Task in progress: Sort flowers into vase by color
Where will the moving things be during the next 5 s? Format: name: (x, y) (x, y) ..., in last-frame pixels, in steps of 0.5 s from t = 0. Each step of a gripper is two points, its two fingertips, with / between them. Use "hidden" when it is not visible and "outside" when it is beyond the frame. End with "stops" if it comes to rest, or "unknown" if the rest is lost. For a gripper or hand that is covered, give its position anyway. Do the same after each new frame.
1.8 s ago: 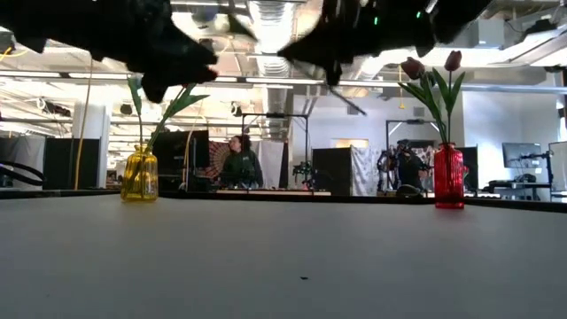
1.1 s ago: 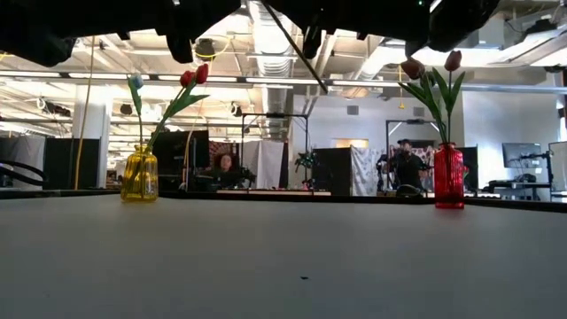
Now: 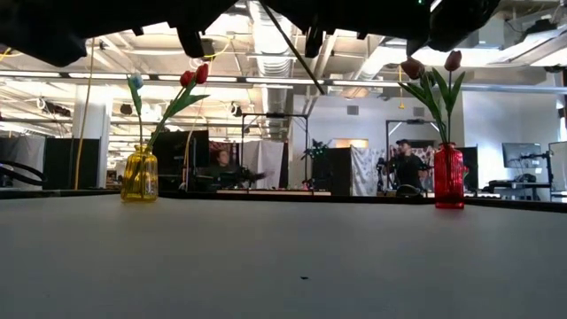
light blue tulip: (270, 14) (270, 14) (271, 12) (233, 20) (194, 29) (157, 24) (138, 43) (140, 49) (142, 57) (149, 70) (150, 89)
robot's left gripper: outside outside outside outside outside (160, 7)/(160, 7) (144, 32)/(144, 32) (145, 39)/(145, 39) (148, 46)/(148, 46) (150, 62)/(150, 62) (154, 70)/(154, 70)
robot's right gripper: outside outside outside outside/(267, 7) outside/(290, 26) (293, 18)/(292, 43) stops

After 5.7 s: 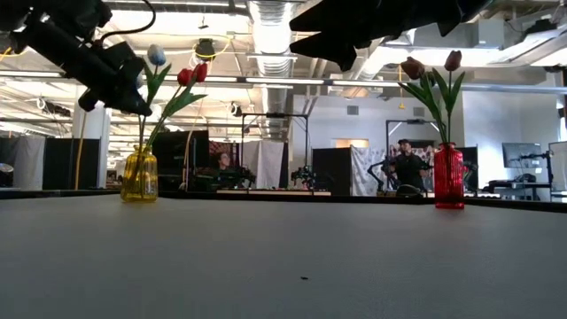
light blue tulip: (149, 119) (149, 129) (151, 134) stops
robot's left gripper: (150, 116)/(150, 116) (136, 127)/(144, 124) (149, 103)/(154, 93) (177, 47)/(174, 35) (172, 24)/(164, 12) (168, 44)/(159, 33) (148, 43)/(140, 32) (144, 46)/(135, 35) (144, 46)/(135, 35) (142, 45)/(133, 32) (139, 40)/(127, 28)
robot's right gripper: (293, 26)/(293, 49) (293, 25)/(293, 48) (292, 27)/(293, 50) (303, 31)/(304, 54) (344, 27)/(345, 47) (369, 81)/(368, 90) (404, 109)/(404, 109) (419, 118)/(419, 118) (429, 127)/(429, 127) (437, 131)/(437, 132) (437, 130)/(436, 132)

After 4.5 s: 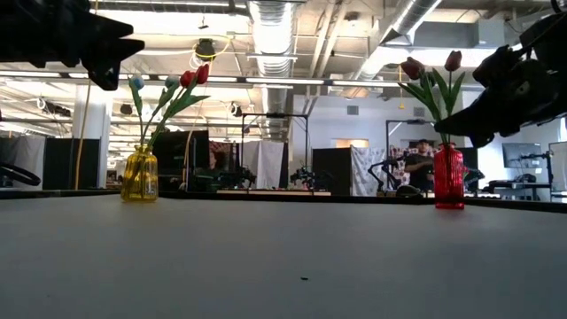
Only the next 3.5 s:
robot's left gripper: (142, 45)/(133, 32) (139, 40)/(127, 28) (143, 64)/(133, 56) (145, 90)/(138, 82) (142, 101)/(135, 94) stops

